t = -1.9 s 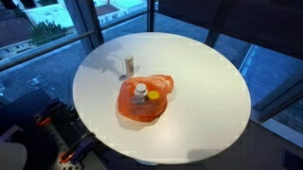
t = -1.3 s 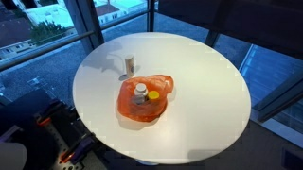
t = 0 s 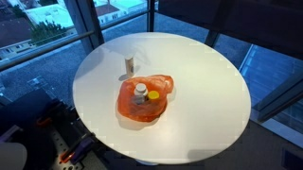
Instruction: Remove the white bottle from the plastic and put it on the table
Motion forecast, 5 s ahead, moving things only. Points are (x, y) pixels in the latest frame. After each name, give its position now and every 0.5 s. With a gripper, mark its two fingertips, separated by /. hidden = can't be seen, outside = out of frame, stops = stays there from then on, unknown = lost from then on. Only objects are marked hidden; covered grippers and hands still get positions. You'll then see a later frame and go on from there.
gripper: outside (108, 10)/(94, 4) (127, 24)/(116, 16) (127, 25)/(115, 17) (138, 32)/(127, 23) (149, 51)/(138, 40) (150, 69)/(139, 57) (148, 85)/(135, 71) (143, 93)/(129, 80) (144, 95)/(130, 82) (146, 93)/(132, 81)

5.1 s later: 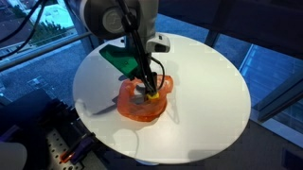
white bottle with orange label: (141, 94) (141, 94) (141, 94) (140, 94) (140, 94) (142, 89) (143, 72) (142, 59) (142, 57) (142, 62) (143, 66)
gripper: (146, 93)/(133, 81) (148, 93)/(135, 80) (147, 95)/(137, 81) (144, 97)/(136, 82) (143, 97)/(136, 85) (143, 89)/(139, 82) (143, 71)/(139, 64) (143, 51)/(139, 46) (144, 54)/(139, 49) (144, 59)/(139, 55) (143, 62)/(138, 57)

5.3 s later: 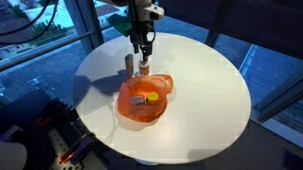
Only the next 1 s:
gripper: (145, 61)/(137, 54) (147, 50)/(135, 42) (141, 33)/(125, 25)

